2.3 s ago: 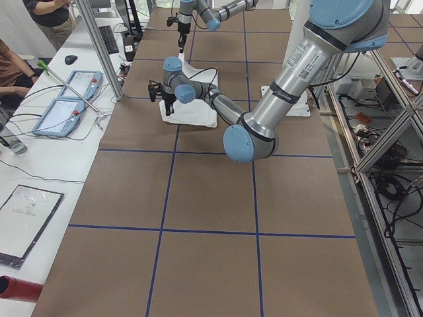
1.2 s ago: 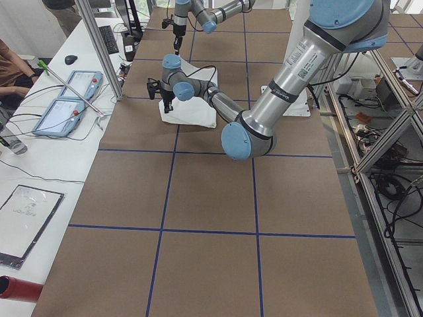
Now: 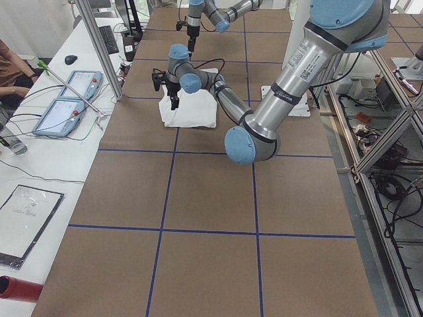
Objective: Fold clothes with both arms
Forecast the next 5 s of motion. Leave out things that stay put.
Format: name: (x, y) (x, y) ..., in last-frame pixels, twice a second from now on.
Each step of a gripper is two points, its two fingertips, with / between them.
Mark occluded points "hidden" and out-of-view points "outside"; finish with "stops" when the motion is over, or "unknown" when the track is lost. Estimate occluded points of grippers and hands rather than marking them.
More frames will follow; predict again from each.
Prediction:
white cloth: (189, 97) (189, 97) (189, 97) (189, 97) (189, 97) (193, 93) (198, 86) (214, 80) (234, 74) (238, 74) (239, 75)
robot's left gripper: (173, 110)/(169, 97) (177, 109)/(173, 95) (177, 108)/(174, 95) (177, 108)/(174, 95) (177, 108)/(174, 95) (177, 108)/(174, 95) (178, 107)/(174, 94) (180, 106)/(177, 93) (185, 107)/(181, 94) (189, 106)/(186, 93) (210, 99)/(206, 86)
robot's right gripper: (190, 58)/(192, 53) (208, 68)/(210, 62) (215, 74)/(216, 67) (216, 76)/(218, 70) (216, 76)/(217, 71) (216, 73)/(216, 72) (220, 62)/(220, 62) (240, 55)/(240, 54) (268, 57)/(268, 56) (272, 61)/(271, 59) (241, 53)/(240, 50)

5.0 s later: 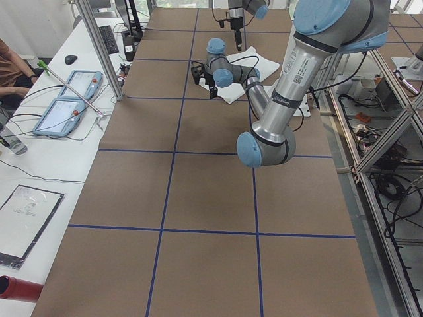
white cloth: (239, 75) (239, 75) (239, 75) (239, 75) (239, 75) (230, 80) (220, 86) (211, 91) (204, 93) (196, 95) (192, 96)
robot's left gripper: (212, 98)/(208, 85) (229, 99)/(222, 87) (233, 103)/(226, 93) (236, 103)/(230, 95) (234, 100)/(231, 96) (224, 97)/(224, 97) (204, 100)/(204, 100) (180, 107)/(180, 107) (163, 104)/(163, 104) (154, 100)/(154, 100) (152, 102)/(150, 96)
robot's right gripper: (239, 51)/(238, 49) (225, 41)/(224, 39) (222, 41)/(222, 40) (222, 41)/(222, 40) (222, 41)/(222, 39) (222, 40)/(222, 39) (220, 41)/(220, 39) (219, 41)/(219, 39) (219, 41)/(219, 39) stops

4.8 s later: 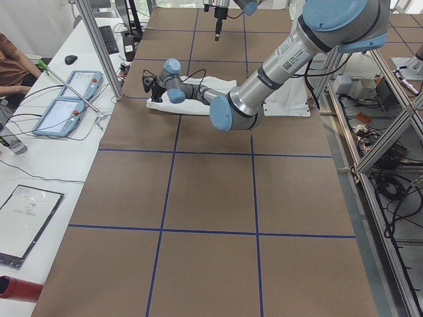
robot's left gripper: (153, 100)/(153, 99) (150, 105)/(148, 93) (164, 106)/(162, 92) (187, 102)/(186, 87) (194, 104)/(192, 89) (196, 103)/(195, 88) (196, 103)/(195, 88) (196, 103)/(195, 88) (199, 102)/(197, 87) (199, 101)/(198, 87) (211, 103)/(208, 89)
robot's right gripper: (217, 42)/(217, 40) (217, 47)/(217, 44) (220, 61)/(219, 55) (223, 79)/(221, 70) (229, 88)/(225, 79) (231, 89)/(227, 79) (231, 89)/(227, 79) (230, 86)/(226, 76) (231, 78)/(226, 68) (229, 70)/(224, 60) (225, 69)/(221, 61)

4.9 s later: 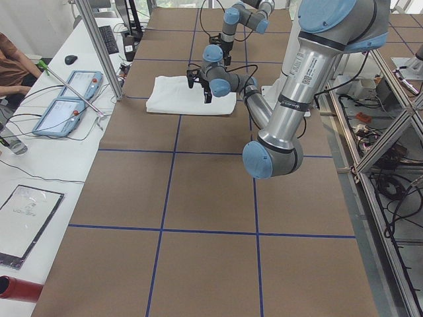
robot's left gripper: (206, 103)/(204, 88) (232, 106)/(226, 94) (237, 113)/(230, 102) (235, 116)/(228, 107) (233, 116)/(228, 109) (230, 113)/(229, 112) (226, 107)/(226, 106) (227, 104)/(226, 103) stops
robot's right gripper: (225, 69)/(221, 60) (224, 69)/(222, 62) (224, 69)/(222, 62) (224, 69)/(222, 62) (224, 69)/(221, 62) (224, 69)/(221, 62) (224, 69)/(222, 62) (229, 75)/(231, 68) (229, 79)/(236, 72) (229, 84)/(237, 77) (232, 87)/(239, 81)

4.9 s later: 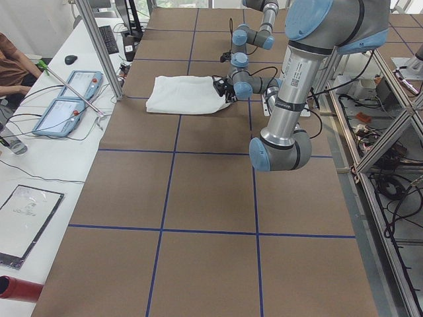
white cloth: (191, 94) (191, 94) (191, 94) (191, 94) (191, 94) (198, 95) (211, 97) (212, 98) (206, 98) (200, 100) (195, 102)
robot's left gripper: (227, 103)/(226, 102) (227, 102)/(226, 102) (227, 103)/(226, 102) (227, 103)/(226, 102) (227, 101)/(226, 101) (234, 96)/(233, 95) (255, 88)/(255, 87) (247, 87)/(247, 86) (221, 85)/(221, 84) (199, 87)/(199, 86) (182, 92)/(182, 92)
robot's right gripper: (231, 87)/(239, 80) (232, 87)/(240, 81) (232, 87)/(238, 81) (233, 84)/(234, 83) (232, 81)/(232, 81) (238, 77)/(238, 77) (252, 73)/(252, 73) (238, 71)/(238, 71) (214, 65)/(215, 65) (197, 68)/(197, 68) (189, 70)/(189, 70)

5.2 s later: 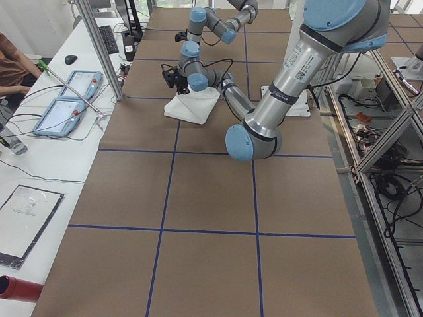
white cloth: (193, 102) (189, 104) (186, 104) stops
robot's left gripper: (179, 94)/(178, 94) (173, 93)/(173, 93) (170, 89)/(170, 89) (165, 91)/(161, 84) (161, 96)/(152, 83) (164, 108)/(157, 93) (166, 111)/(159, 96) (167, 115)/(160, 100) stops
robot's right gripper: (189, 71)/(189, 71) (190, 73)/(190, 73) (189, 72)/(190, 71) (186, 71)/(193, 67) (187, 69)/(196, 65) (201, 81)/(204, 74) (212, 92)/(208, 83) (209, 101)/(203, 92) (207, 101)/(204, 96) (205, 99)/(205, 99) (201, 95)/(201, 95)

